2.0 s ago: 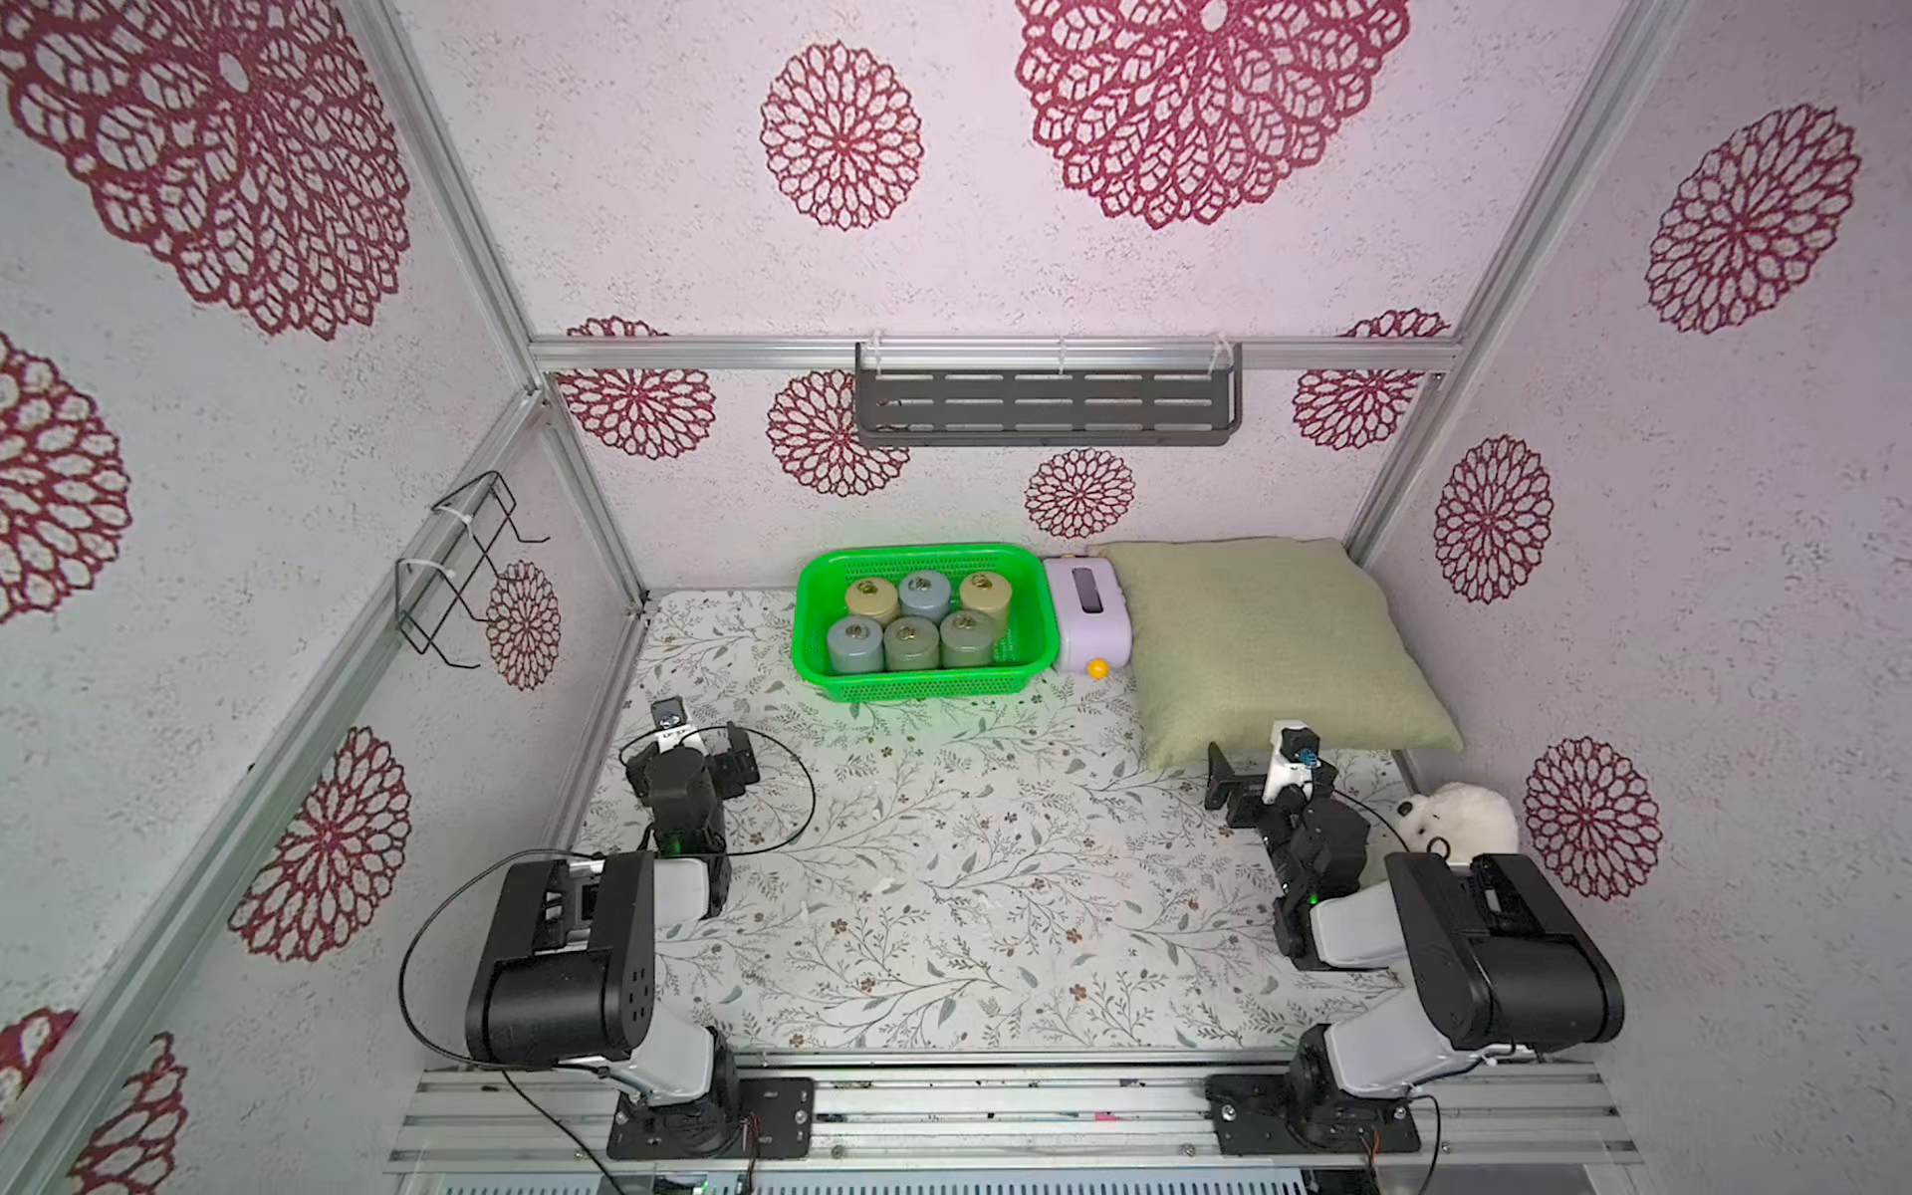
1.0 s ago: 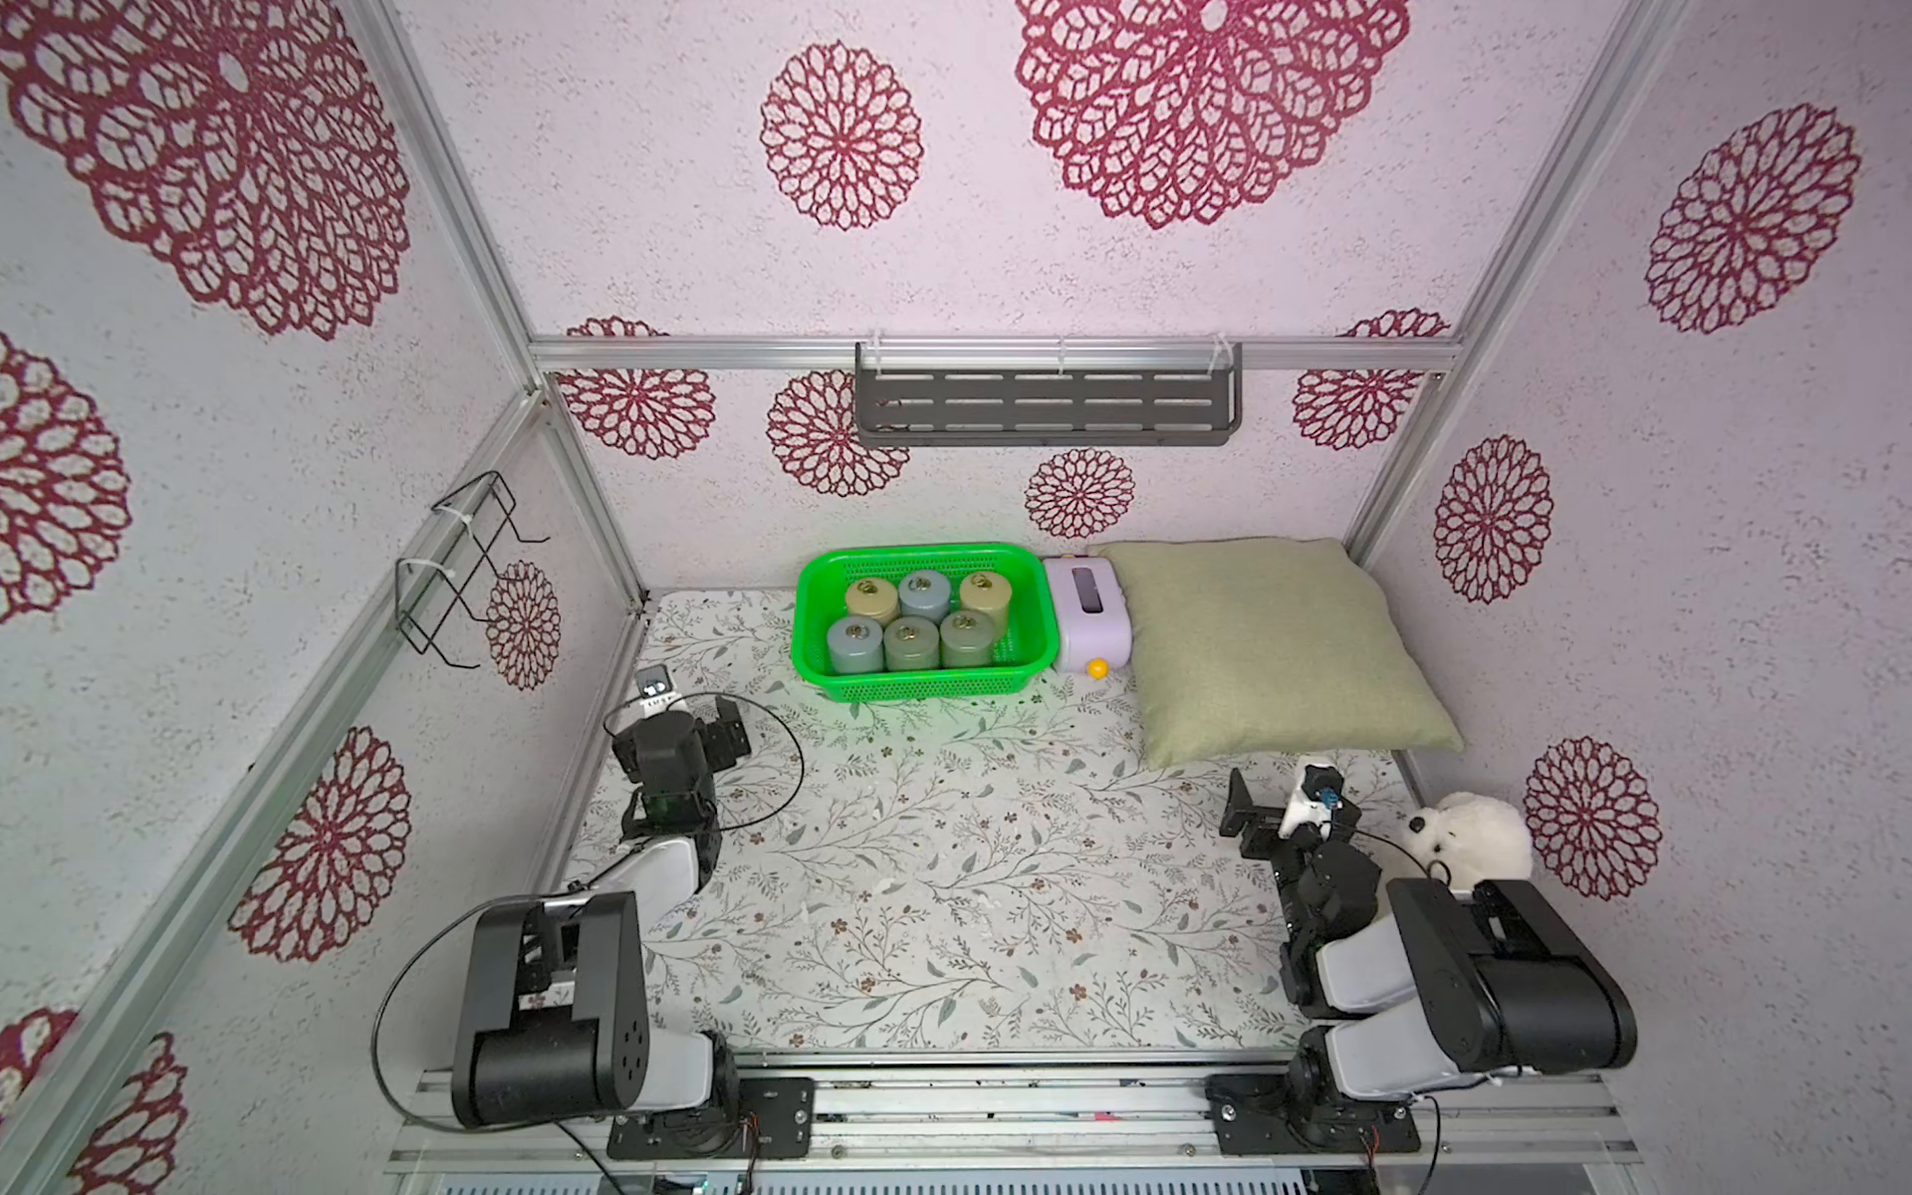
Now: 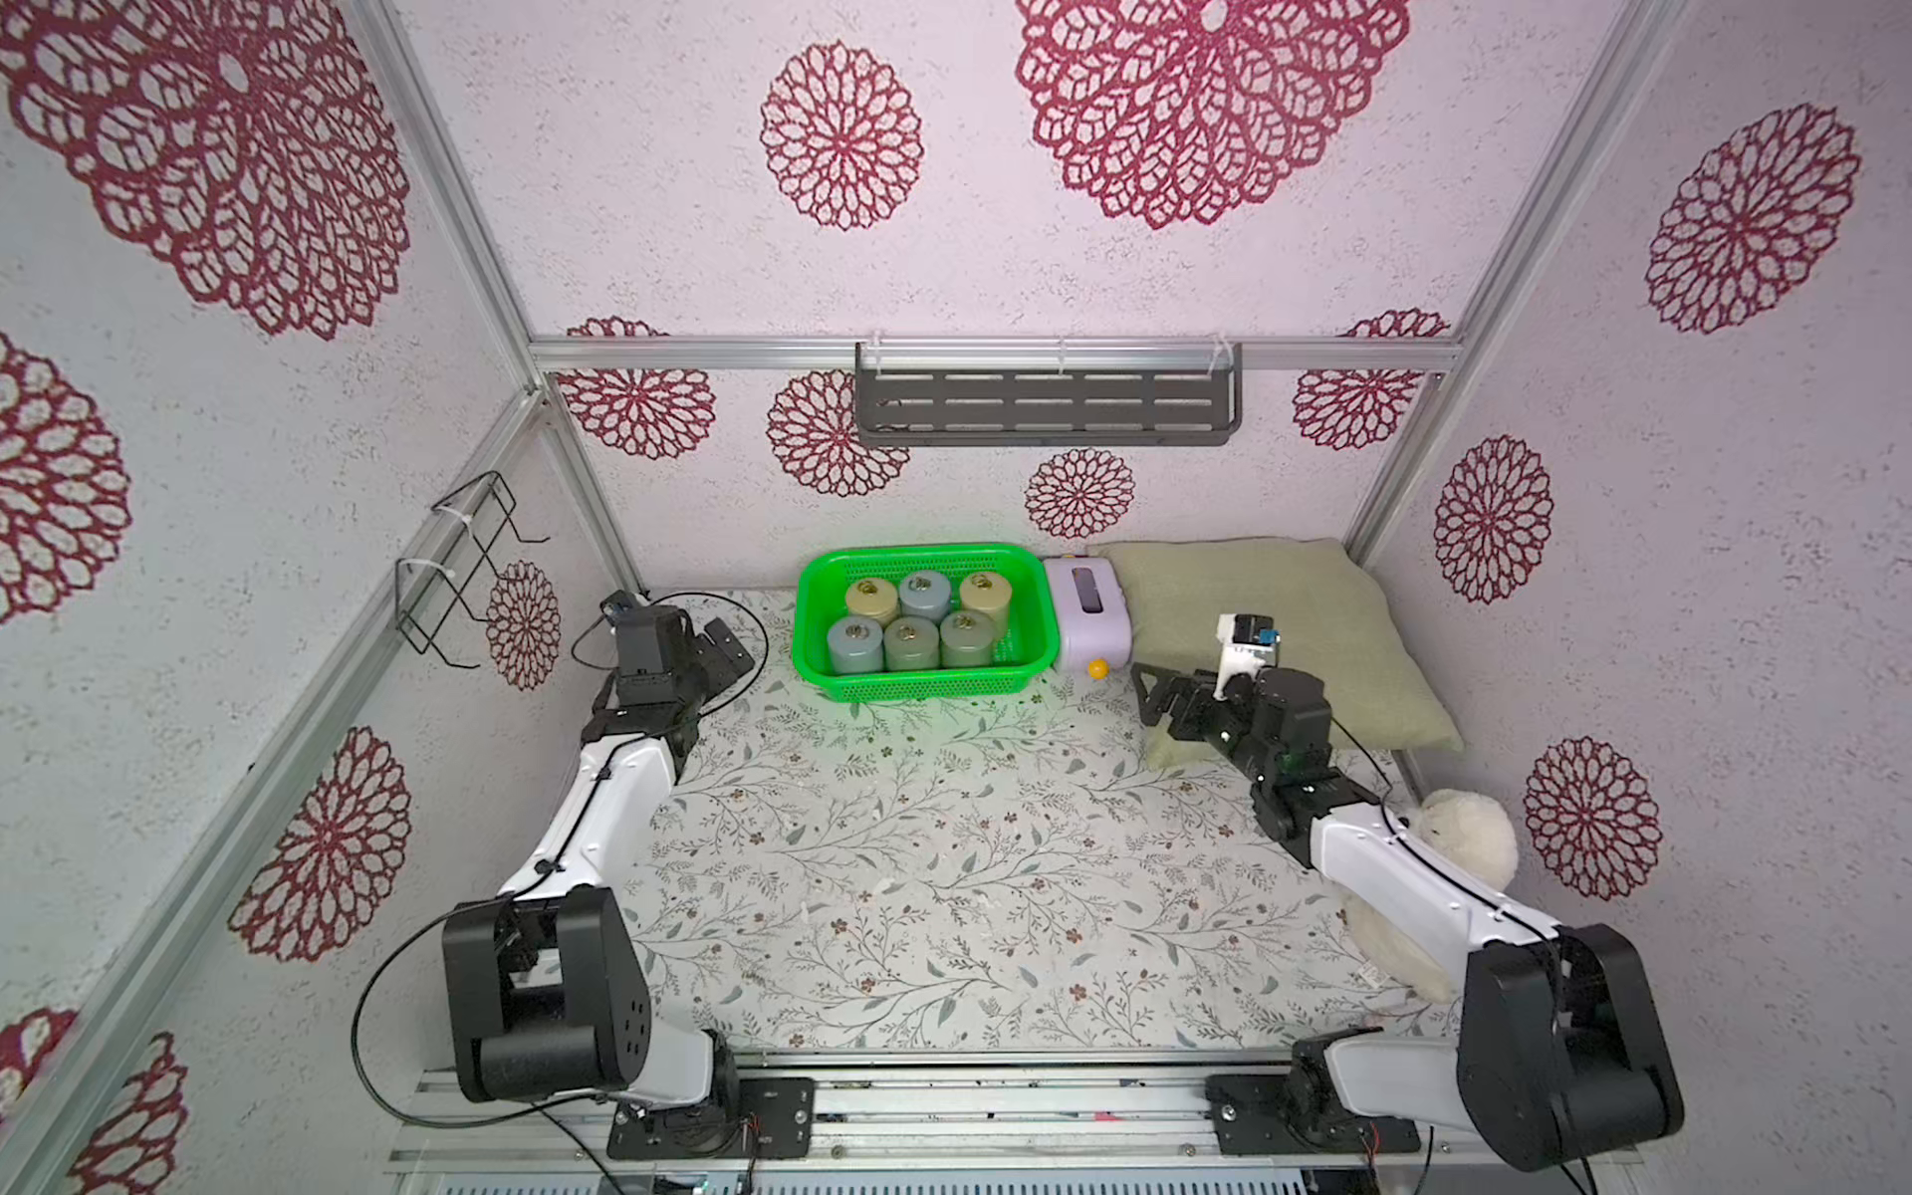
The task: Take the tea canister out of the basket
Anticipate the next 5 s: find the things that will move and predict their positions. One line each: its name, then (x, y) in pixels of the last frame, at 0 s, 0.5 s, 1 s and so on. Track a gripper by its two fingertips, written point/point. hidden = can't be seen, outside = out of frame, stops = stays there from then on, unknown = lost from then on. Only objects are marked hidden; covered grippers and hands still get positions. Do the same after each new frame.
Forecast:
green plastic basket: (926, 618) (926, 618) (926, 618) (926, 619) (926, 621) (905, 663) (917, 711) (987, 748) (1007, 744) (1016, 726) (1016, 726)
blue-grey tea canister: (854, 645) (854, 645) (854, 645) (854, 646) (854, 648) (831, 696) (840, 747) (904, 774) (924, 769) (935, 753) (935, 753)
olive green tea canister: (911, 642) (911, 642) (911, 642) (911, 643) (911, 645) (890, 690) (902, 741) (967, 778) (987, 775) (998, 759) (998, 759)
olive green tea canister: (968, 636) (968, 636) (968, 636) (968, 637) (968, 639) (947, 681) (962, 732) (1032, 779) (1052, 777) (1061, 759) (1061, 759)
yellow tea canister: (872, 603) (872, 603) (872, 603) (871, 604) (869, 606) (842, 651) (851, 699) (926, 724) (947, 719) stops
blue-grey tea canister: (926, 597) (926, 597) (926, 597) (925, 597) (923, 597) (899, 639) (911, 684) (986, 719) (1010, 718) (1019, 705) (1019, 705)
yellow tea canister: (986, 597) (986, 597) (986, 597) (985, 597) (983, 597) (959, 633) (974, 678) (1054, 725) (1075, 727) (1084, 711) (1084, 711)
robot's left gripper: (669, 682)/(730, 638) (715, 683)/(775, 650) (758, 659)/(807, 642) (785, 651)/(812, 643) (797, 656)/(808, 653) (774, 711)/(786, 708) (783, 761)/(795, 759) (849, 781)/(862, 780) (865, 764)/(877, 763) (854, 752)/(896, 747) (828, 718)/(900, 708)
robot's right gripper: (1135, 668)/(1195, 675) (1106, 693)/(1164, 703) (1080, 710)/(1141, 715) (1080, 711)/(1143, 715) (1080, 710)/(1143, 715) (1081, 705)/(1144, 709) (1086, 709)/(1149, 713) (1088, 704)/(1152, 708) (1088, 704)/(1151, 707) (1084, 705)/(1147, 709) (1067, 726)/(1128, 728)

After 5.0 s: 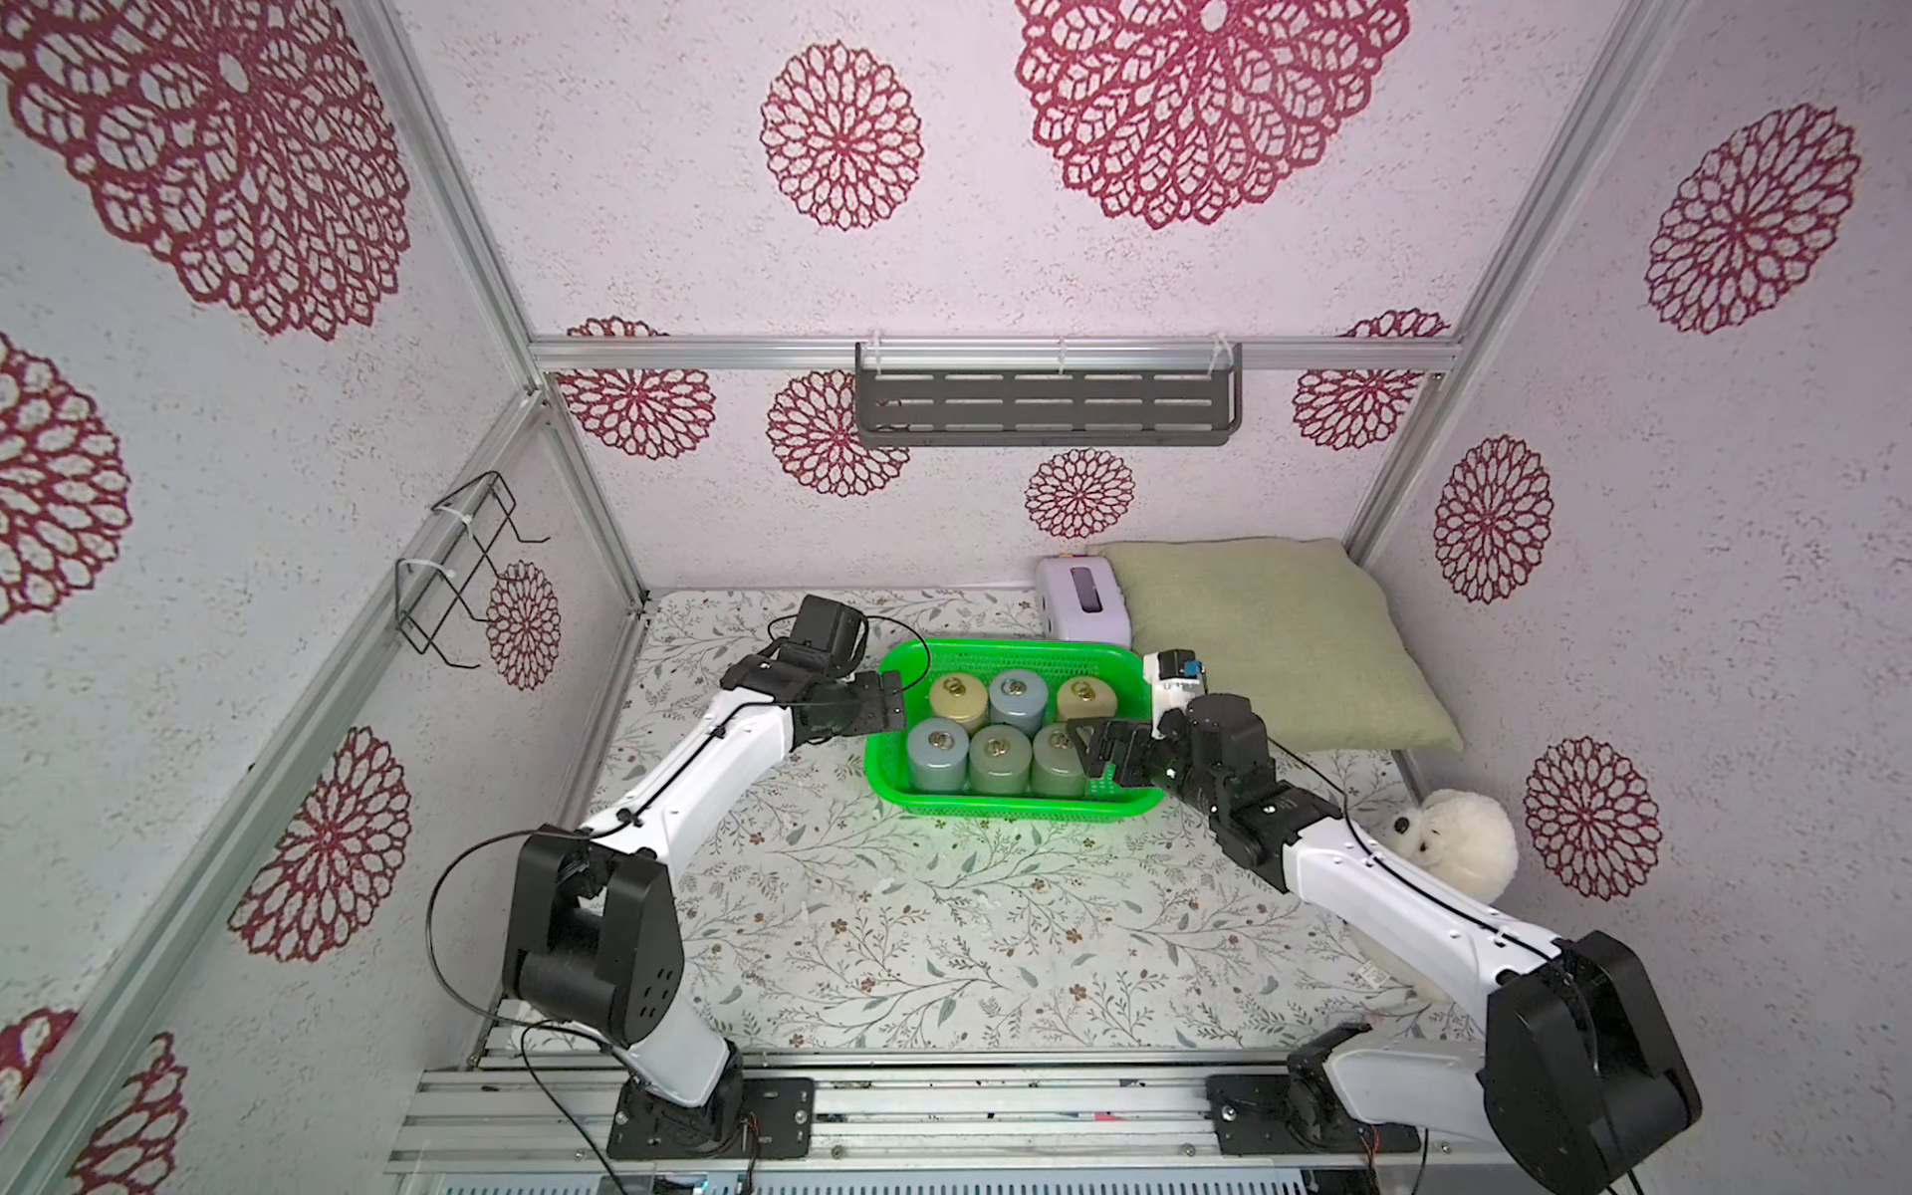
blue-grey tea canister: (935, 753) (935, 753) (935, 753) (935, 753) (935, 753) (935, 753) (923, 725) (890, 752) (886, 825) (918, 851) (933, 861)
robot's left gripper: (828, 718)/(900, 708) (879, 741)/(950, 742) (896, 750)/(962, 757) (903, 760)/(968, 770) (906, 756)/(970, 767) (907, 759)/(966, 769) (893, 721)/(957, 731) (849, 744)/(920, 751) (848, 829)/(919, 829) (883, 848)/(951, 849) (899, 865)/(966, 868)
robot's right gripper: (1067, 726)/(1128, 728) (1063, 746)/(1120, 744) (1067, 749)/(1124, 746) (1068, 749)/(1126, 747) (1068, 748)/(1126, 746) (1068, 748)/(1127, 746) (1063, 753)/(1119, 748) (1038, 773)/(1093, 760) (1025, 786)/(1080, 768) stops

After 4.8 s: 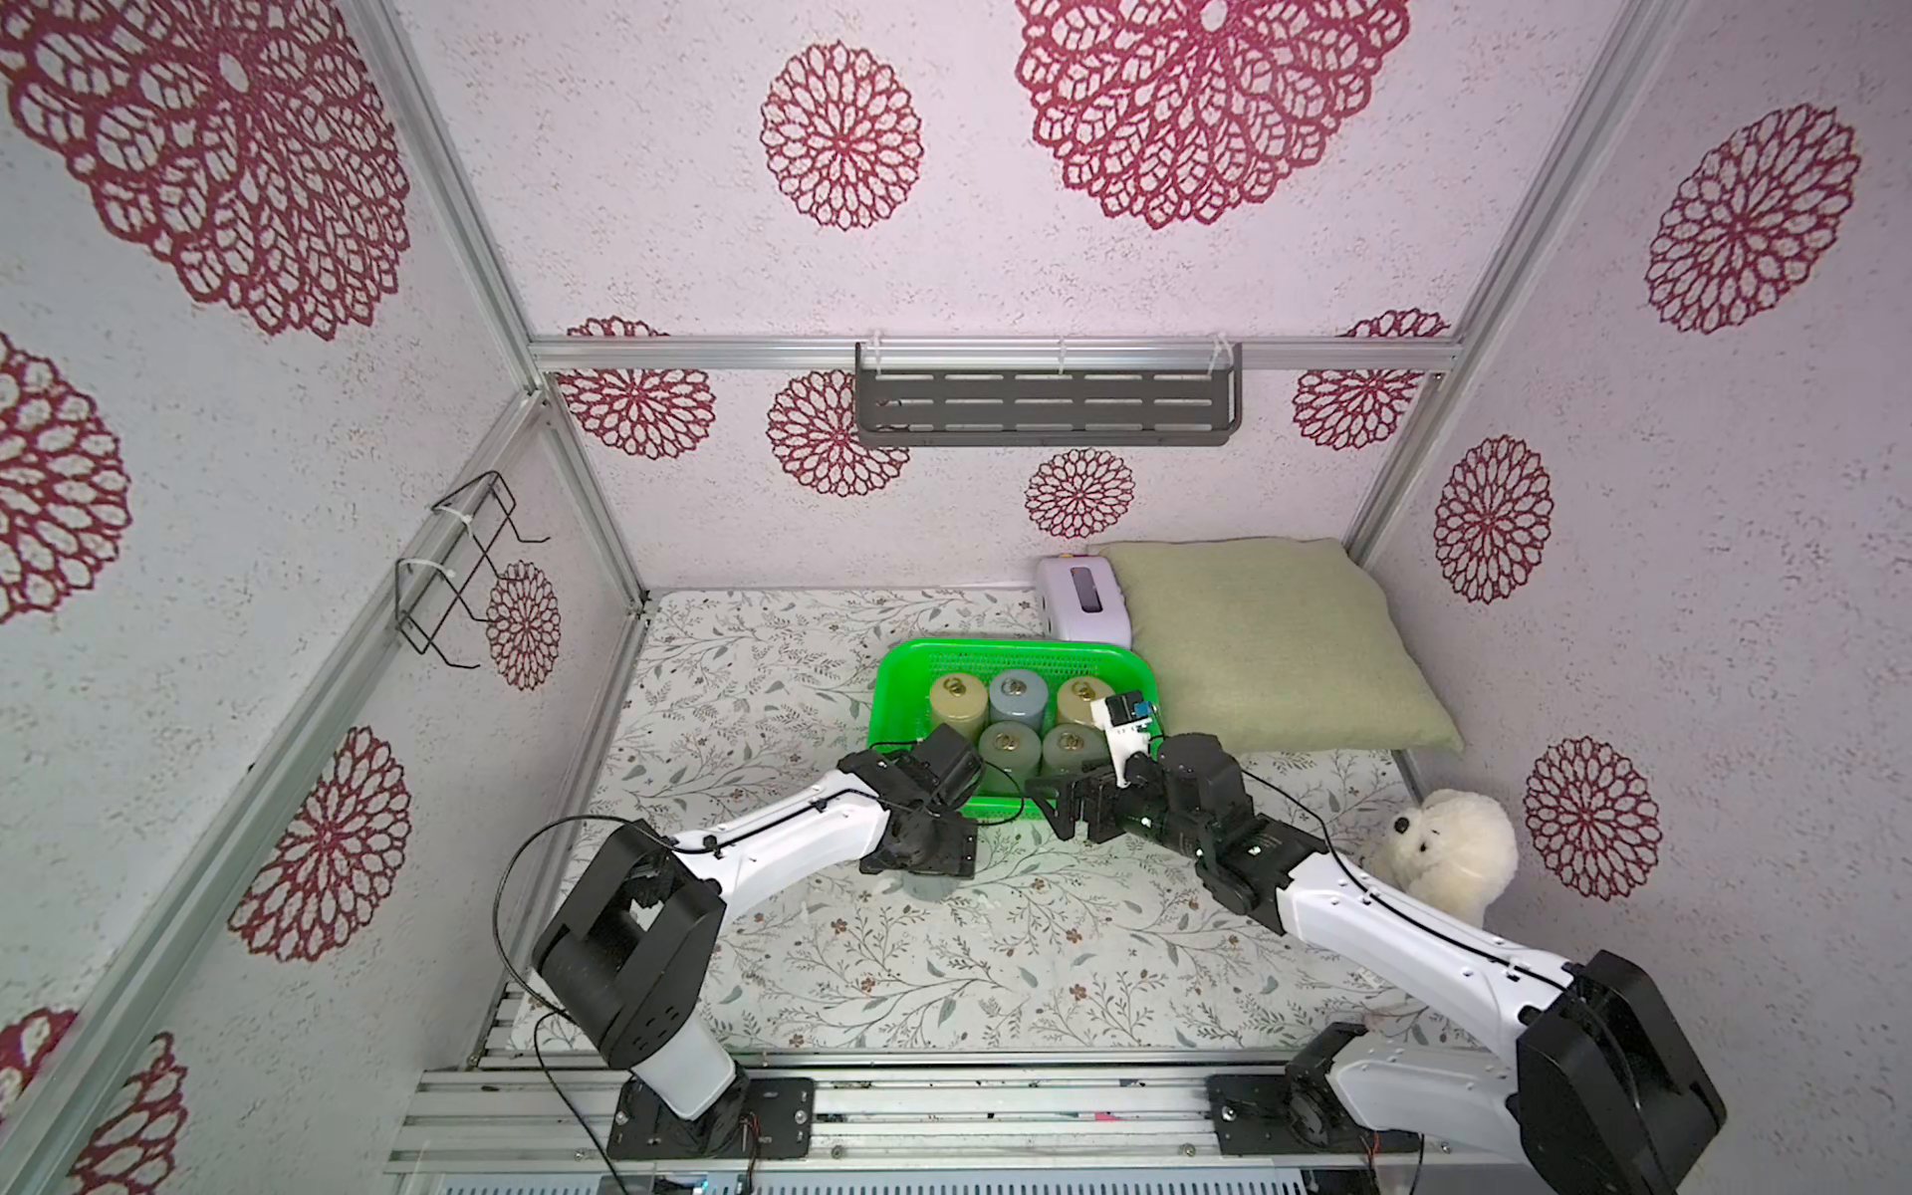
olive green tea canister: (1070, 759) (1070, 759) (1070, 759) (1070, 759) (1070, 759) (1070, 759) (1070, 759) (1070, 759) (1067, 778) (1050, 819) (1033, 859)
robot's left gripper: (897, 860)/(964, 863) (900, 865)/(967, 869) (900, 845)/(977, 848) (898, 781)/(976, 788) (873, 777)/(951, 776) (846, 773)/(924, 763) (849, 776)/(927, 765) (856, 779)/(932, 770) (857, 780)/(933, 771) (849, 777)/(926, 767) (838, 770)/(915, 756)
robot's right gripper: (1026, 786)/(1082, 768) (1026, 787)/(1082, 769) (1031, 776)/(1091, 760) (1025, 738)/(1094, 729) (1053, 750)/(1124, 739) (1046, 771)/(1115, 756) (1039, 775)/(1100, 761) (1043, 775)/(1101, 761) (1050, 753)/(1112, 737) (1005, 789)/(1069, 764) (1004, 870)/(1067, 844)

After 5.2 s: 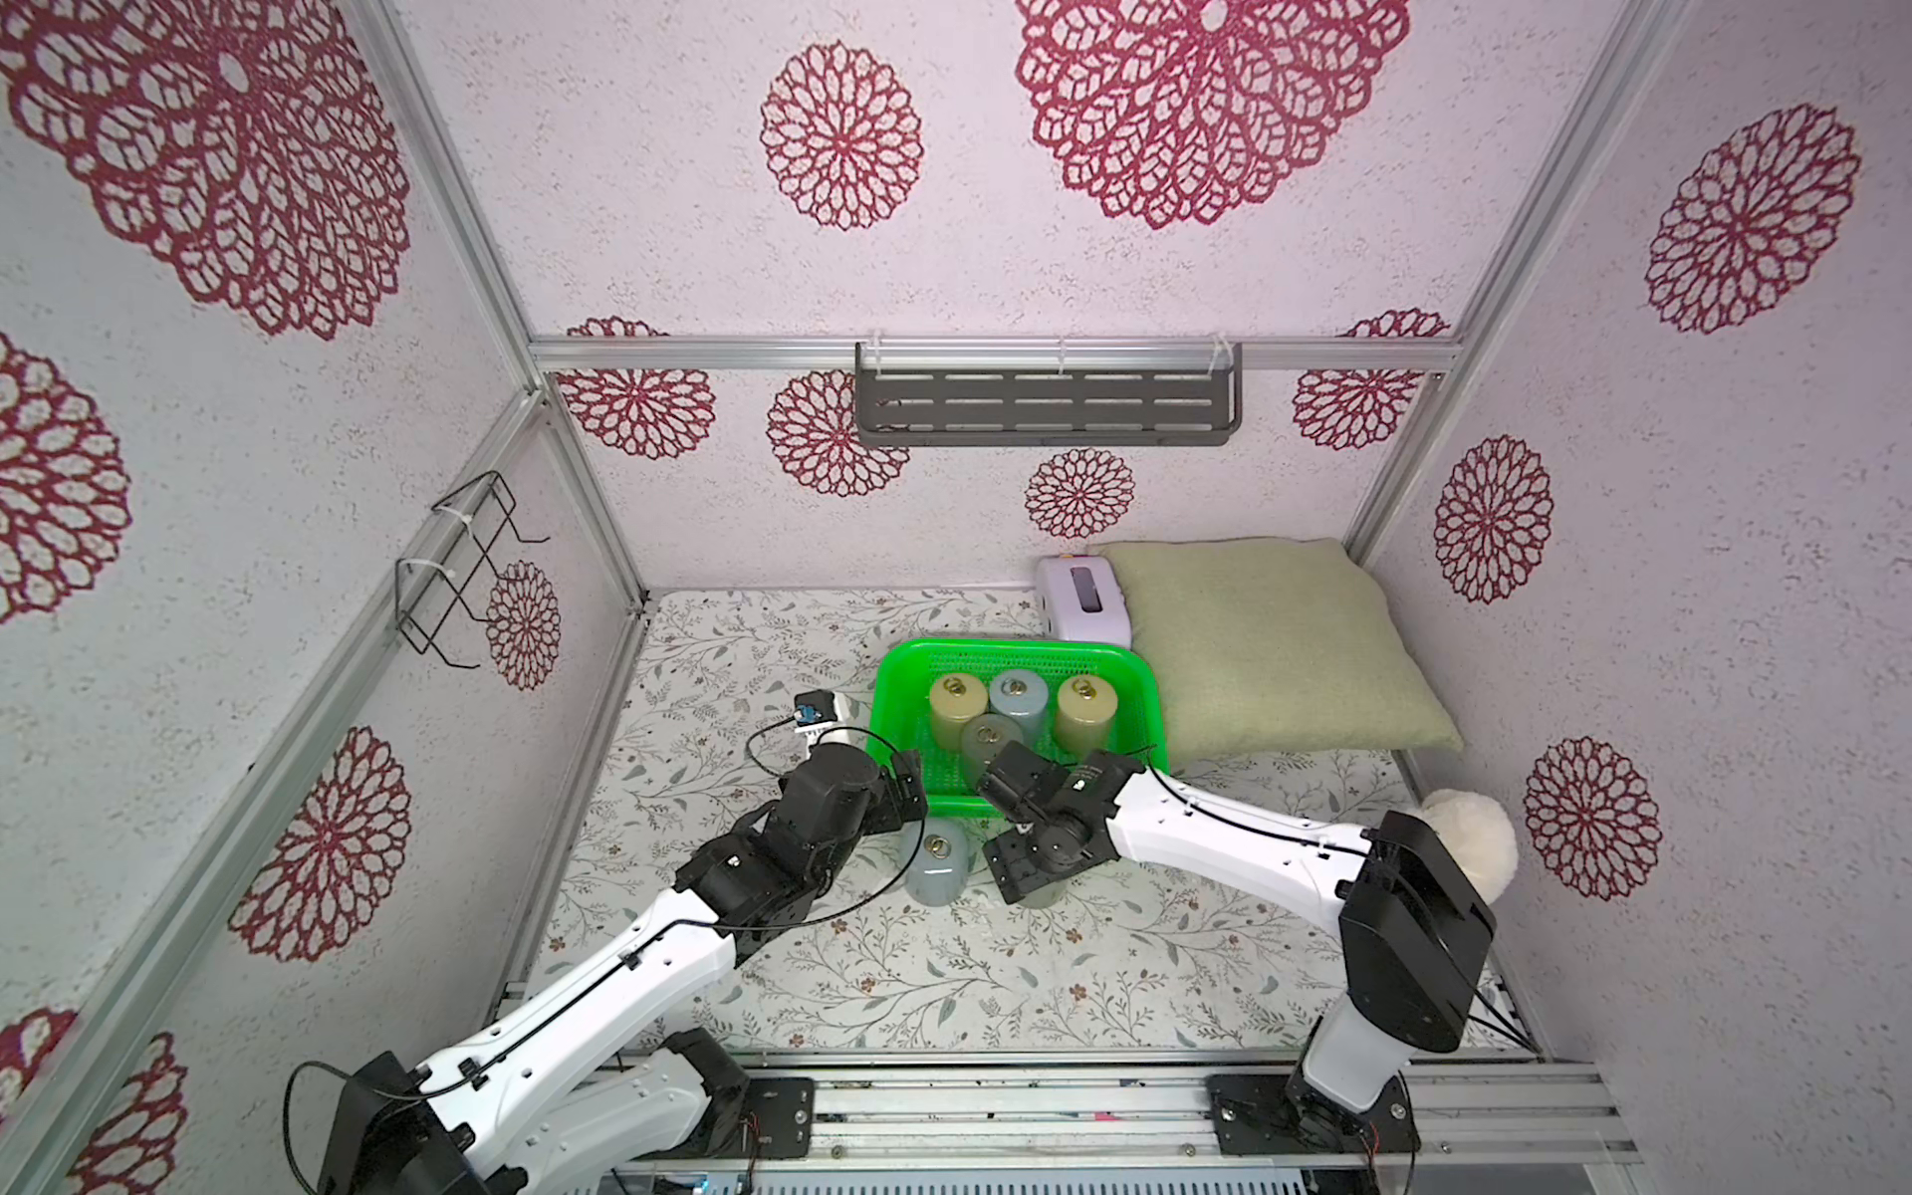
robot's left gripper: (837, 770)/(915, 755) (837, 770)/(915, 756) (839, 770)/(917, 757) (841, 771)/(919, 758) (835, 777)/(912, 764) (846, 797)/(920, 783) (858, 800)/(927, 785) stops
robot's right gripper: (1004, 878)/(1066, 852) (992, 878)/(1052, 855) (992, 876)/(1052, 854) (986, 864)/(1057, 840) (994, 814)/(1069, 790) (977, 751)/(1048, 733) (956, 752)/(1022, 734) stops

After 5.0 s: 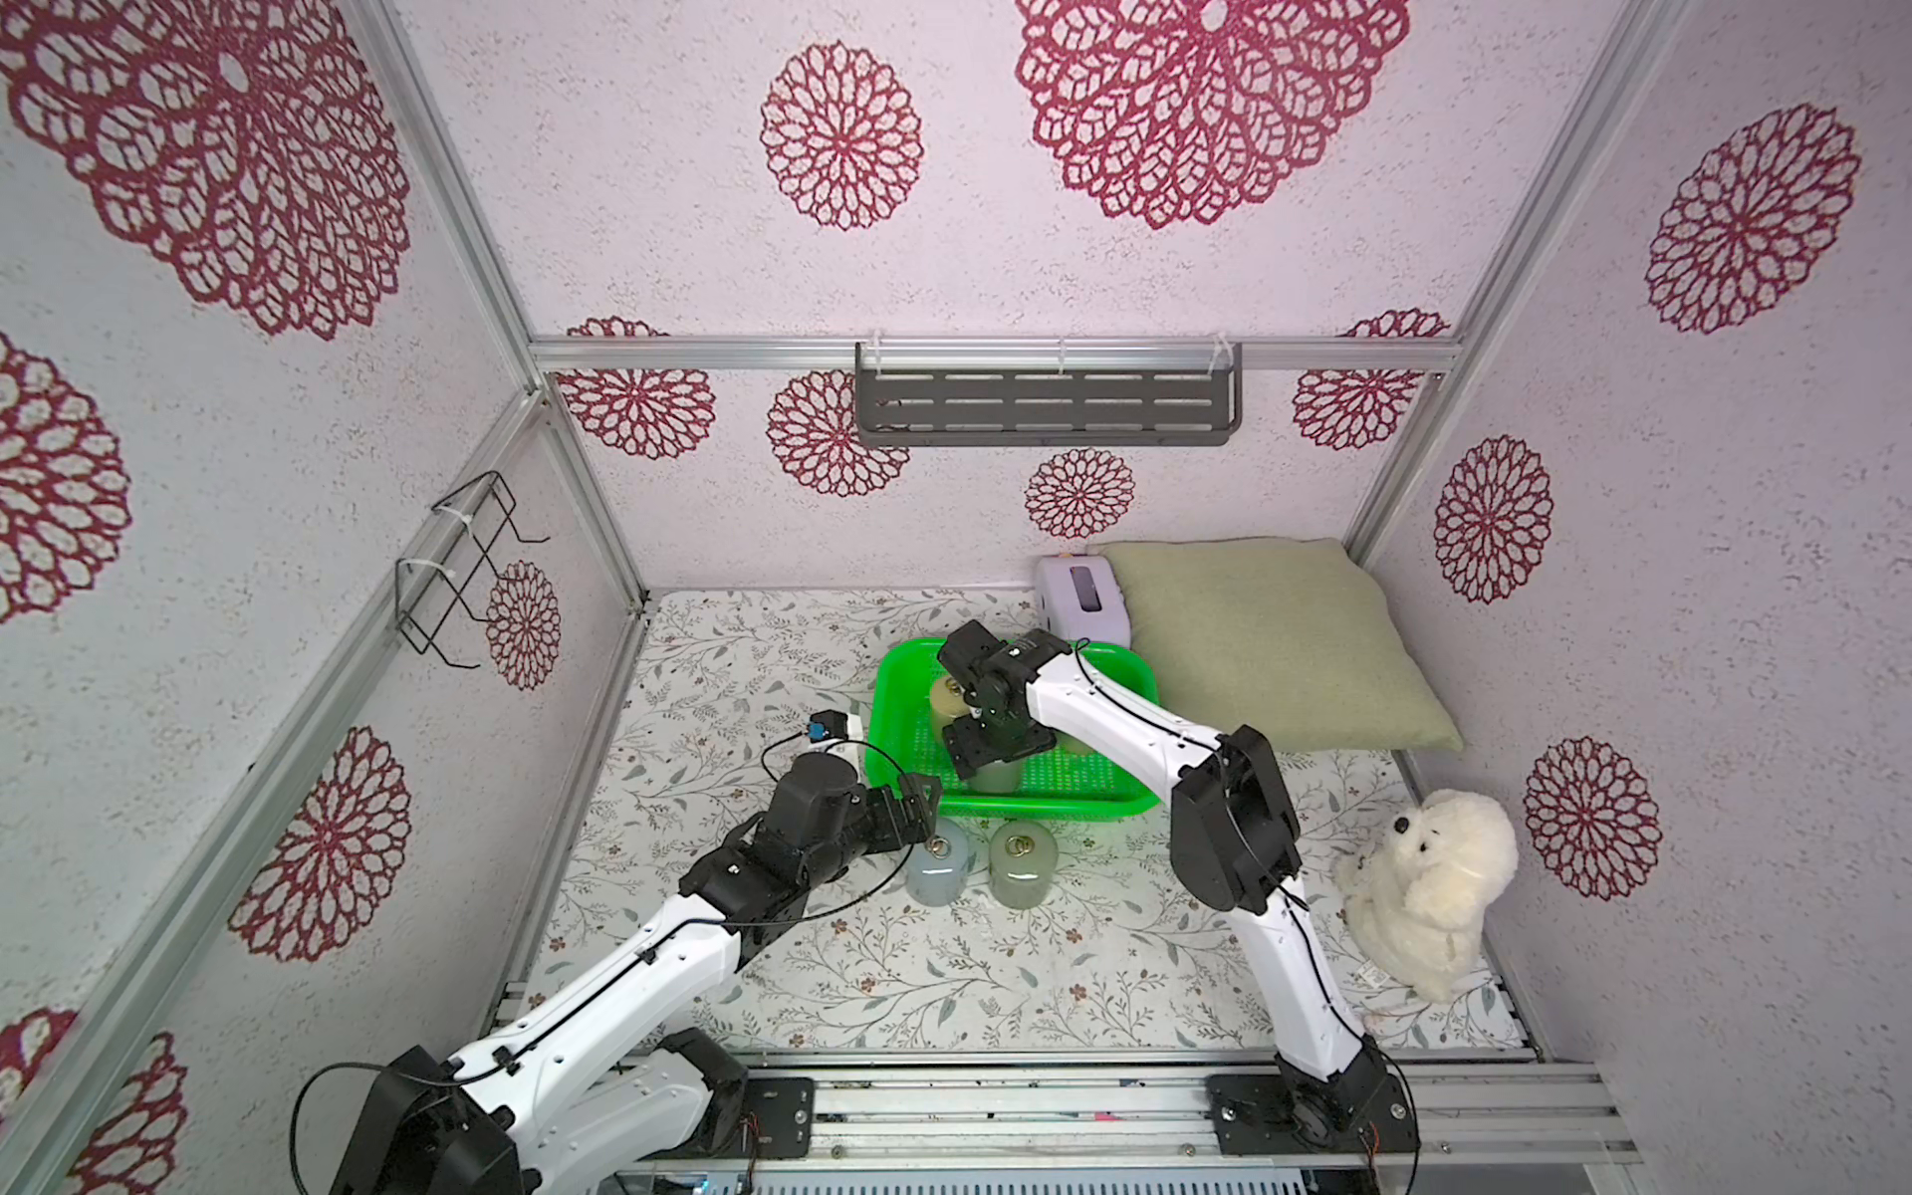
olive green tea canister: (992, 753) (1022, 729) (1099, 807) (1117, 869) stops
robot's left gripper: (871, 797)/(938, 784) (872, 797)/(938, 785) (874, 797)/(940, 785) (881, 795)/(946, 785) (881, 798)/(946, 788) (881, 798)/(946, 788) (881, 798)/(947, 788) (874, 797)/(941, 787) (873, 753)/(945, 740) (860, 737)/(936, 727) (852, 717)/(927, 709)
robot's right gripper: (965, 765)/(1023, 746) (995, 736)/(1060, 716) (1068, 810)/(1137, 791) (1085, 869)/(1152, 855) (1079, 885)/(1144, 872) (1077, 876)/(1141, 865) (1070, 867)/(1142, 856) (1071, 802)/(1148, 792) (1042, 756)/(1111, 749) (1050, 763)/(1115, 757) (1055, 771)/(1117, 764)

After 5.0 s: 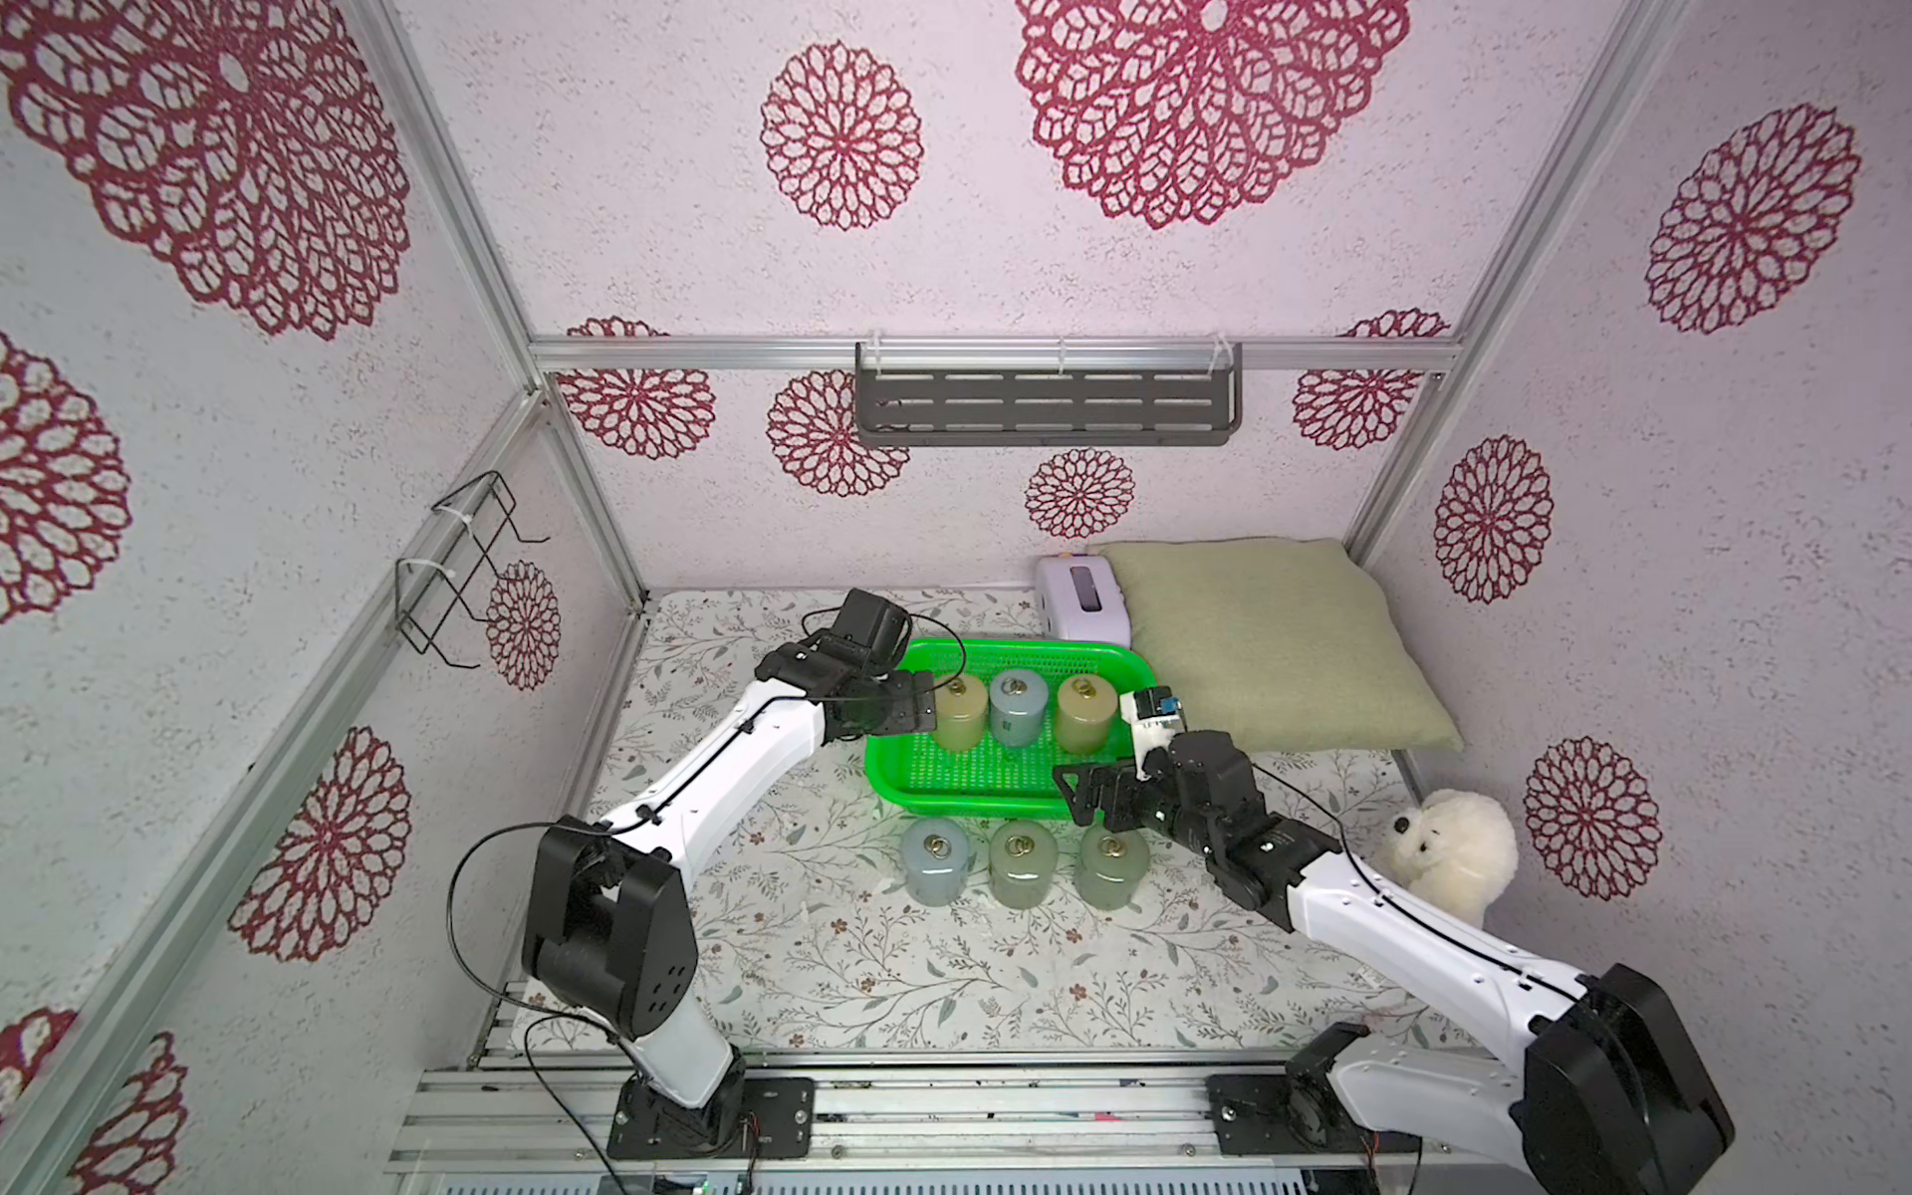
yellow tea canister: (956, 708) (956, 708) (956, 708) (956, 709) (956, 713) (956, 714) (956, 714) (938, 705) (896, 744) (868, 803) (860, 844)
robot's left gripper: (852, 717)/(927, 709) (859, 700)/(932, 701) (892, 703)/(961, 705) (923, 707)/(990, 719) (925, 707)/(987, 721) (925, 712)/(985, 726) (926, 712)/(981, 725) (905, 703)/(967, 714) (856, 740)/(925, 746) (813, 812)/(885, 810) (823, 844)/(891, 839)
robot's right gripper: (1055, 771)/(1117, 764) (1057, 771)/(1116, 762) (1069, 768)/(1128, 765) (1070, 767)/(1128, 766) (1066, 764)/(1124, 763) (1066, 764)/(1123, 762) (1065, 765)/(1121, 764) (1052, 783)/(1105, 775) (1016, 810)/(1064, 784) (1002, 830)/(1048, 796) (1001, 832)/(1047, 797)

